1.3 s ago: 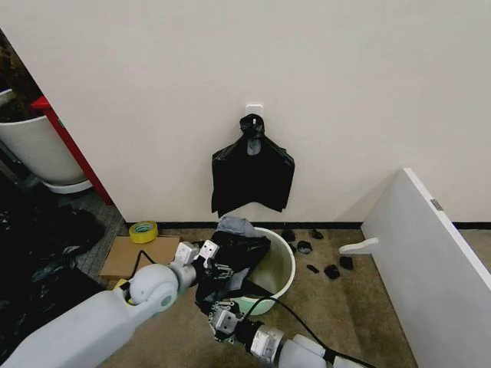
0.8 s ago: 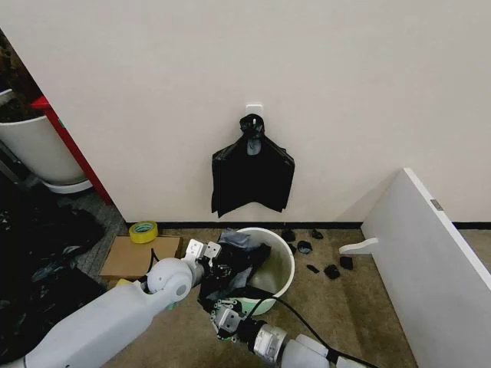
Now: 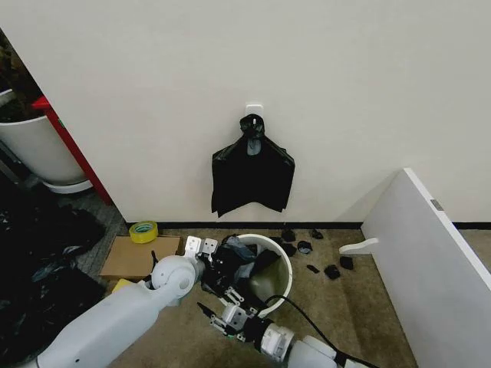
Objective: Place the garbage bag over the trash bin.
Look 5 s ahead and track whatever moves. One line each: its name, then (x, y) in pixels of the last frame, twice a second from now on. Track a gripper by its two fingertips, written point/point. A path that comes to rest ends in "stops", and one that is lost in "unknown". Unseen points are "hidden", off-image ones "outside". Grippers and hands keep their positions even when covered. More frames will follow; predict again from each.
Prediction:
black garbage bag: (237, 269) (232, 263) (227, 258) (223, 257) (223, 262) (225, 267) (229, 261) (236, 254) (245, 248) (246, 250) (250, 256)
pale green trash bin: (250, 275) (244, 265) (238, 254) (233, 250) (235, 254) (237, 258) (239, 260) (240, 259) (240, 255) (241, 253) (246, 254)
robot's left gripper: (222, 258)/(222, 258) (211, 225)/(211, 225) (201, 217)/(201, 217) (201, 232)/(201, 232) (201, 236)/(201, 236) (203, 239)/(203, 239) (203, 241)/(203, 241) (207, 247)/(207, 247) (206, 246)/(206, 246) (207, 246)/(207, 246) (210, 244)/(210, 244)
robot's right gripper: (209, 289)/(200, 304) (248, 270)/(225, 300) (272, 232)/(243, 234) (263, 245)/(237, 244) (265, 253)/(242, 253) (256, 259)/(248, 258) (251, 256)/(251, 256) (272, 221)/(271, 221) (300, 228)/(300, 228) (298, 232)/(295, 234) (308, 228)/(291, 250)

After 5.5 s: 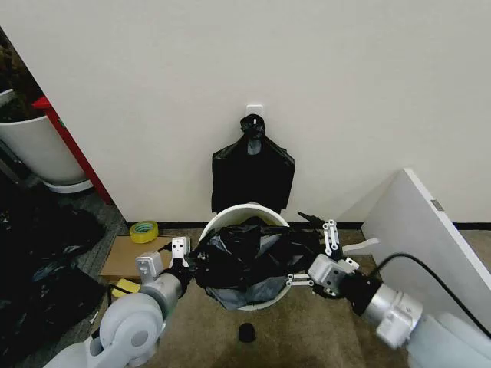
black garbage bag: (253, 261) (255, 268) (259, 272) (255, 273) (259, 278) (255, 282) (256, 285) (263, 283) (270, 282) (269, 275) (263, 265)
pale green trash bin: (247, 257) (252, 263) (255, 267) (255, 267) (261, 274) (260, 276) (261, 280) (264, 287) (267, 295) (265, 292) (259, 281)
robot's left gripper: (211, 244)/(211, 244) (215, 246)/(215, 246) (219, 247)/(219, 247) (220, 246)/(221, 246) (224, 251)/(224, 251) (224, 253)/(224, 253) (225, 251)/(225, 251) (233, 256)/(233, 256) (240, 256)/(240, 256) (232, 244)/(232, 244) (227, 244)/(227, 245)
robot's right gripper: (297, 215)/(273, 252) (293, 233)/(280, 271) (294, 236)/(283, 272) (283, 240)/(276, 275) (269, 251)/(265, 272) (264, 260)/(263, 264) (260, 259)/(260, 259) (279, 223)/(279, 223) (296, 238)/(296, 239) (303, 248)/(302, 250) (320, 222)/(305, 229)

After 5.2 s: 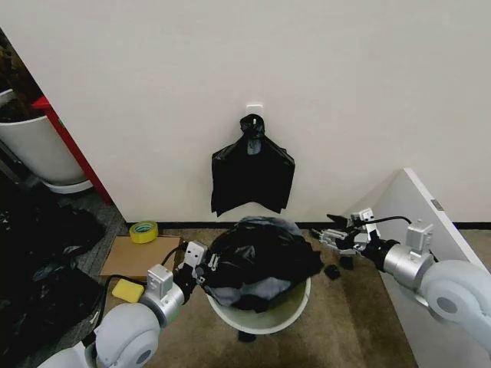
black garbage bag: (260, 261) (253, 262) (255, 265) (259, 268) (259, 268) (259, 268) (258, 273) (258, 268) (256, 264) (251, 253) (250, 245)
pale green trash bin: (257, 277) (255, 277) (255, 280) (256, 282) (255, 281) (253, 279) (251, 276) (255, 268) (253, 263) (250, 253) (249, 246)
robot's left gripper: (222, 242)/(222, 242) (218, 247)/(219, 247) (221, 248)/(221, 248) (223, 252)/(223, 252) (221, 252)/(221, 252) (220, 254)/(220, 254) (217, 252)/(217, 252) (221, 250)/(221, 250) (219, 247)/(219, 247) (218, 245)/(218, 245) (216, 230)/(216, 230)
robot's right gripper: (327, 213)/(306, 221) (286, 239)/(266, 277) (276, 266)/(266, 307) (273, 277)/(269, 293) (275, 288)/(275, 288) (289, 300)/(289, 301) (294, 328)/(294, 328) (277, 325)/(277, 325) (272, 327)/(272, 327) (270, 320)/(269, 329) (279, 273)/(266, 305)

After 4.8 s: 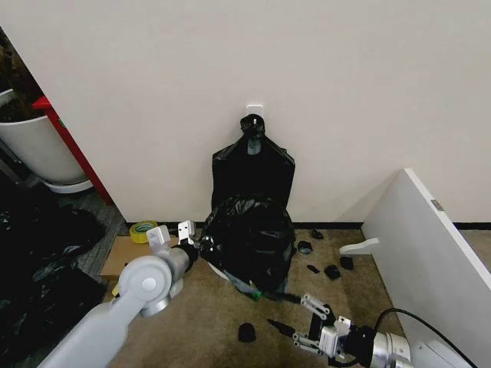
black garbage bag: (249, 246) (251, 243) (252, 242) (253, 246) (255, 250) (256, 247) (254, 242) (252, 244) (258, 242) (292, 261) (302, 269)
pale green trash bin: (249, 247) (250, 245) (251, 243) (252, 245) (255, 247) (257, 247) (254, 243) (252, 245) (258, 245) (292, 263) (302, 271)
robot's left gripper: (215, 234)/(215, 234) (216, 228)/(216, 228) (218, 232)/(218, 232) (218, 235)/(219, 235) (221, 234)/(222, 234) (224, 236)/(224, 236) (222, 235)/(222, 235) (215, 232)/(215, 232) (221, 232)/(222, 232) (254, 240)/(254, 240) (261, 247)/(262, 247)
robot's right gripper: (278, 294)/(272, 317) (276, 274)/(260, 310) (262, 284)/(255, 300) (253, 294)/(253, 295) (241, 303)/(241, 303) (242, 290)/(242, 290) (249, 293)/(248, 295) (261, 303)/(249, 325) (273, 265)/(266, 270) (281, 259)/(281, 259) (289, 267)/(289, 267)

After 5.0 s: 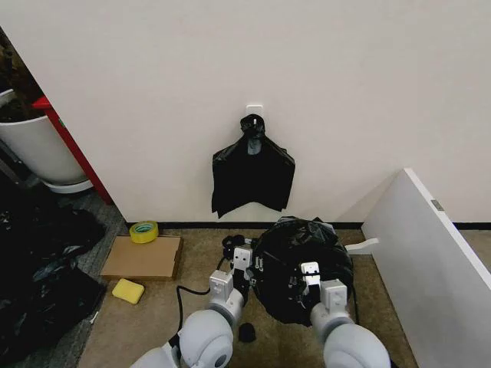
black garbage bag: (302, 269) (303, 272) (304, 276) (305, 279) (303, 284) (303, 284) (303, 282) (305, 288) (307, 293) (309, 298) (288, 279)
pale green trash bin: (302, 271) (303, 274) (304, 278) (305, 281) (303, 285) (303, 285) (303, 285) (305, 289) (307, 295) (309, 300) (288, 281)
robot's left gripper: (261, 247)/(262, 247) (261, 249)/(261, 249) (261, 250)/(261, 250) (262, 254)/(263, 254) (261, 256)/(261, 256) (262, 259)/(262, 259) (260, 255)/(260, 255) (263, 258)/(263, 258) (264, 261)/(264, 261) (265, 266)/(265, 266) (247, 261)/(247, 261)
robot's right gripper: (289, 267)/(289, 267) (297, 267)/(297, 267) (300, 264)/(300, 264) (291, 258)/(291, 258) (288, 261)/(288, 261) (287, 256)/(287, 256) (287, 264)/(287, 264) (286, 258)/(286, 258) (287, 258)/(287, 258) (287, 258)/(287, 259) (282, 258)/(268, 264)

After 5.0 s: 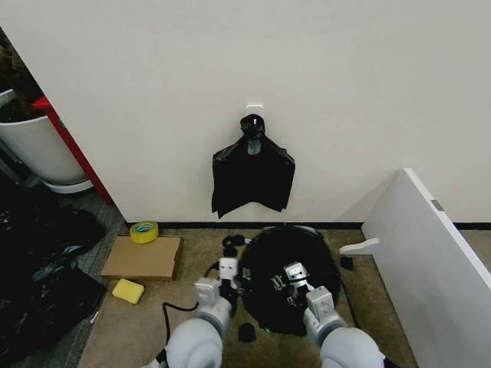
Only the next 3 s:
black garbage bag: (288, 279) (264, 273) (260, 271) (255, 266) stops
pale green trash bin: (288, 281) (264, 274) (260, 272) (255, 268) stops
robot's left gripper: (247, 261)/(247, 261) (230, 265)/(230, 265) (228, 266)/(228, 266) (212, 267)/(225, 263) (197, 243)/(226, 243) (151, 255)/(191, 257) (149, 274)/(192, 277)
robot's right gripper: (282, 258)/(268, 264) (309, 243)/(274, 255) (311, 244)/(276, 255) (313, 244)/(277, 254) (320, 243)/(284, 248) (380, 266)/(339, 263) (375, 257)/(330, 258)

